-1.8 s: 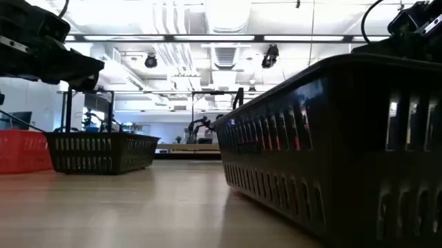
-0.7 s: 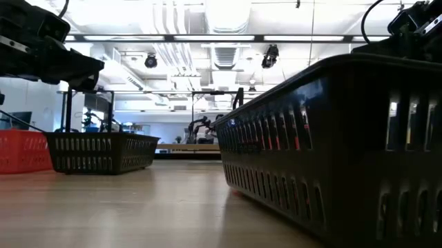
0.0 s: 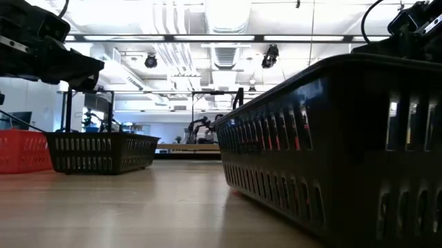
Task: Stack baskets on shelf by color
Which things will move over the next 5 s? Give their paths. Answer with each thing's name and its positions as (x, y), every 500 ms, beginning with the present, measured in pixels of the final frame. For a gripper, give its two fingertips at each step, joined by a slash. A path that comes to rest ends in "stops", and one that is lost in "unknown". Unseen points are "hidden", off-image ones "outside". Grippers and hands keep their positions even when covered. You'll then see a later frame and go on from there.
black plastic basket: (102, 153) (102, 153) (102, 153) (102, 153) (102, 153) (102, 153) (103, 153) (117, 149) (147, 140) (185, 133) (210, 130)
robot's left gripper: (102, 75)/(101, 75) (102, 75)/(101, 74) (106, 13)/(105, 12) (128, 31)/(128, 30) (126, 77)/(126, 77) (113, 114)/(105, 105) (87, 146)/(68, 140) (97, 163)/(86, 165) (153, 110)/(153, 110) (205, 97)/(205, 97) (211, 131)/(211, 131)

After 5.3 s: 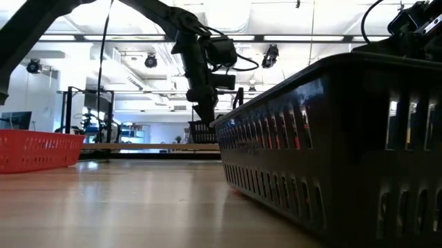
yellow plastic basket: hidden hidden hidden hidden hidden hidden hidden (134, 43) (138, 89) (133, 107) (126, 118)
robot's left gripper: (212, 131)/(211, 131) (206, 111)/(206, 111) (154, 86)/(152, 80) (10, 46)/outside outside outside outside outside (143, 75)/(143, 75) (116, 119)/(116, 119) (105, 132)/(105, 132)

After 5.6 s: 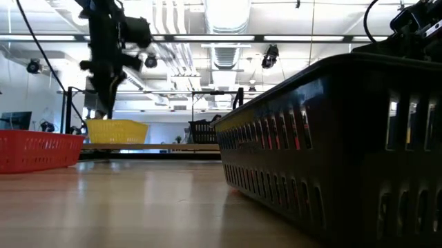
red plastic basket: (273, 157) (273, 157) (273, 157) (273, 157) (273, 157) (274, 154) (274, 143) (247, 92) (193, 50) (163, 93) (168, 122)
robot's left gripper: (111, 105)/(108, 105) (129, 64)/(131, 59) (123, 51)/(123, 42) (161, 55)/(158, 46) (230, 71)/(215, 62) (248, 131)/(238, 129) (251, 144)/(250, 143) (233, 75)/(233, 75) (154, 20)/(154, 20) (150, 88)/(150, 88) (156, 115)/(156, 115)
robot's right gripper: (354, 61)/(354, 61) (349, 28)/(349, 28) (321, 20)/(321, 20) (305, 34)/(304, 43) (315, 19)/(312, 36) (322, 12)/(319, 28) (326, 16)/(323, 31) (326, 13)/(322, 26) (315, 25)/(313, 33) (306, 27)/(306, 32) (303, 35)/(303, 39)

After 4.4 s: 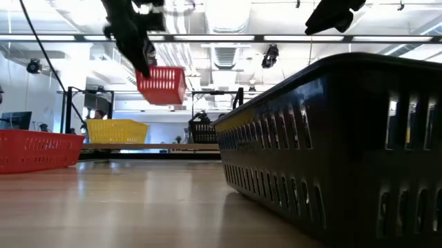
red plastic basket: (161, 85) (168, 120) (167, 128) (166, 132) stops
robot's left gripper: (148, 78)/(148, 78) (154, 113)/(154, 113) (154, 118)/(153, 118) (165, 113)/(163, 114) (167, 120)/(165, 119) (167, 109)/(165, 107) (179, 70)/(181, 64) (193, 66)/(195, 53) (170, 36)/(166, 16) outside outside
robot's right gripper: (306, 25)/(306, 32) (303, 33)/(304, 38) (302, 35)/(302, 39) (304, 35)/(304, 39) (304, 35)/(304, 39) (313, 37)/(312, 40) (358, 56)/(356, 61) outside outside outside outside

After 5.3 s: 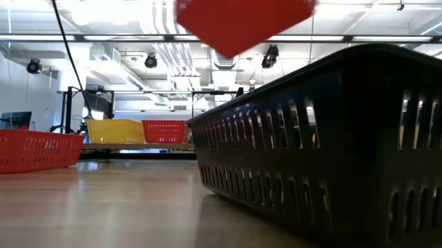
red plastic basket: (245, 6) (212, 6) (170, 24) (149, 41) (157, 68) (163, 102) (164, 114) (163, 123) (164, 129) stops
robot's left gripper: outside outside outside (137, 9)/(137, 9) (181, 63)/(181, 63) (185, 99)/(185, 99) (181, 114)/(181, 114) (183, 117)/(184, 117) (179, 113)/(189, 112) (180, 82)/(188, 79) (179, 55)/(186, 40)
robot's right gripper: outside outside outside outside outside (350, 2)/(347, 7) (360, 12)/(356, 16) (362, 12)/(359, 16) (362, 13)/(359, 16) (359, 14)/(357, 18) (353, 9)/(350, 15)

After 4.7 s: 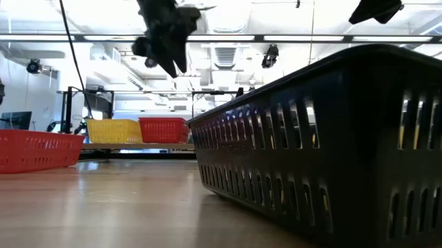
black plastic basket: (320, 146) (320, 146) (320, 146) (320, 146) (273, 110) (209, 60) (198, 82) (207, 107) (208, 116) (209, 124) (209, 124)
robot's left gripper: (175, 77)/(183, 73) (189, 24)/outside (228, 57)/(239, 26) (239, 126)/(258, 107) (228, 162)/(234, 159) (211, 96)/(211, 96) (206, 80)/(206, 80) (215, 101)/(215, 101) (217, 115)/(217, 115) (218, 116)/(217, 117) (215, 102)/(214, 103)
robot's right gripper: (353, 14)/(351, 18) (358, 11)/(355, 18) (367, 9)/(362, 16) (373, 18)/(368, 24) (376, 11)/(370, 17) (355, 10)/(352, 15) (326, 23)/(327, 26) (317, 30)/(319, 33) stops

